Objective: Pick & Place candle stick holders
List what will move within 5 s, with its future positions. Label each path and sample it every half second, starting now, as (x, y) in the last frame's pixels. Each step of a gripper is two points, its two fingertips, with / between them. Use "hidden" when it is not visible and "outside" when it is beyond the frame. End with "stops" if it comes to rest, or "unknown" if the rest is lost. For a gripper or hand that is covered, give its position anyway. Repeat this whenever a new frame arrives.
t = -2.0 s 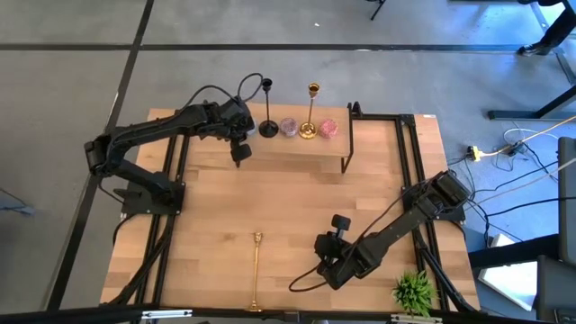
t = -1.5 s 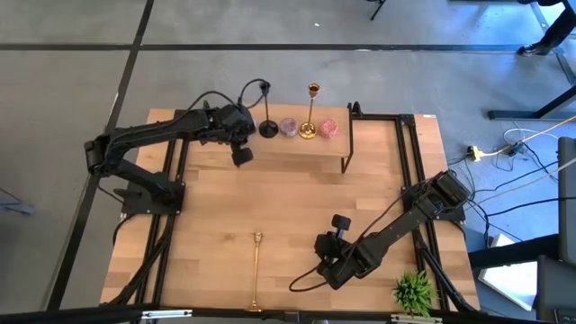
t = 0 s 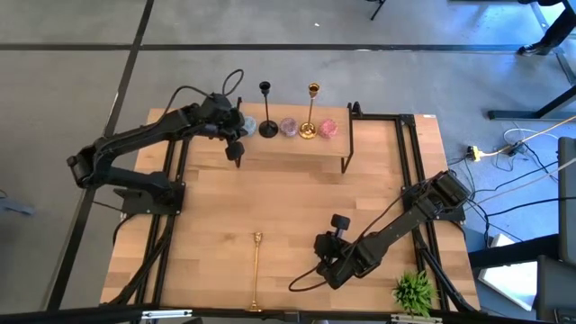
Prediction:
robot's left gripper: (247, 134)/(247, 134) (246, 132)/(246, 132) (245, 135)/(245, 135) (248, 156)/(248, 156) (247, 191)/(247, 191) (245, 228)/(245, 228) (243, 250)/(243, 250) (245, 270)/(245, 275) (248, 280)/(250, 287) (253, 273)/(256, 280) (259, 267)/(262, 273)

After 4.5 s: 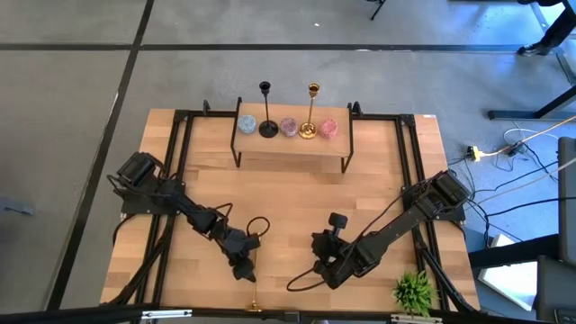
gold candlestick holder: (256, 272) (259, 272) (261, 272) (262, 272) (269, 272) (272, 272) (272, 272) (272, 272) (272, 272) (268, 272) (264, 272)
robot's left gripper: (253, 273)/(256, 280) (259, 267)/(262, 273) (262, 262)/(266, 267) (263, 263)/(267, 267) (265, 263)/(265, 263) (269, 264)/(269, 264) (263, 263)/(263, 263) (271, 265)/(274, 270) (269, 262)/(278, 265) (263, 264)/(273, 268) (264, 268)/(272, 272)

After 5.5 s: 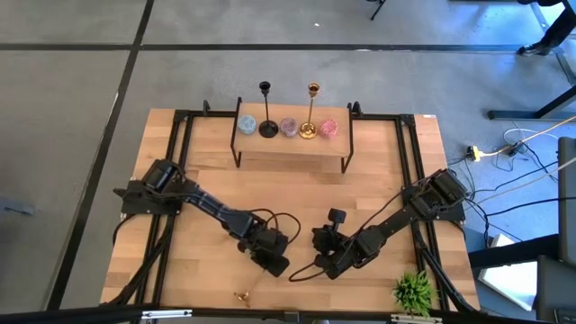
gold candlestick holder: (260, 273) (255, 250) (245, 213) (220, 171) (200, 136) (216, 145) (225, 156) (227, 166) (236, 175) (248, 198) (263, 206)
robot's left gripper: (269, 269)/(270, 269) (264, 245)/(264, 246) (260, 203)/(260, 204) (230, 164)/(231, 165) (204, 130)/(205, 130) (220, 139)/(221, 139) (229, 150)/(229, 151) (231, 161)/(231, 161) (235, 166)/(236, 166) (252, 193)/(253, 194) (274, 230)/(275, 231)
robot's right gripper: (313, 229)/(313, 228) (311, 231)/(312, 230) (310, 236)/(311, 235) (301, 233)/(301, 232) (295, 215)/(295, 214) (287, 200)/(287, 200) (284, 198)/(284, 198) (285, 203)/(285, 203) (286, 208)/(286, 208) (287, 213)/(287, 213) (287, 214)/(287, 213)

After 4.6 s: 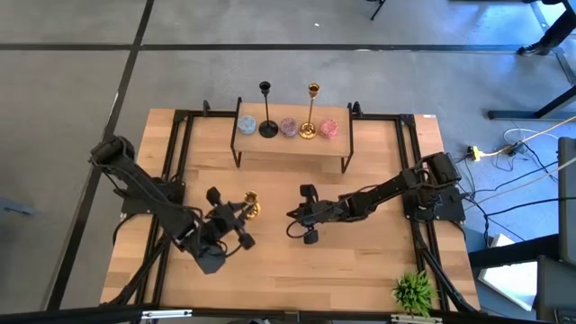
gold candlestick holder: (251, 203) (266, 206) (282, 209) (260, 165) (260, 135) (259, 129) stops
robot's left gripper: (255, 199)/(256, 199) (276, 227)/(276, 227) (289, 206)/(290, 207) (265, 161)/(266, 162) (264, 130)/(264, 130) (263, 125)/(264, 125) stops

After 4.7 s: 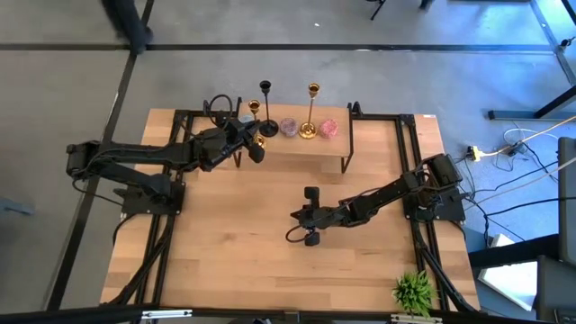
robot's left gripper: (260, 121)/(261, 122) (259, 121)/(261, 123) (256, 119)/(261, 123) (251, 119)/(255, 122) (248, 131)/(251, 135) (250, 150)/(250, 150) (251, 154)/(251, 154) (257, 160)/(257, 160) (257, 155)/(257, 155) (257, 154)/(257, 154) (262, 176)/(262, 176)

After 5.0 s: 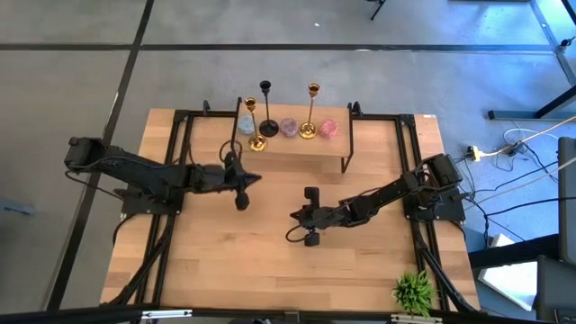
robot's left gripper: (262, 176)/(262, 176) (258, 197)/(258, 197) (258, 200)/(258, 200) (265, 201)/(265, 201) stops
robot's right gripper: (291, 215)/(291, 215) (289, 217)/(289, 217) (288, 217)/(288, 217) (289, 226)/(289, 225) (291, 228)/(291, 228) (309, 206)/(309, 206) (333, 193)/(333, 192) (339, 186)/(339, 186) (346, 181)/(346, 181) (347, 179)/(347, 179) (354, 176)/(354, 176)

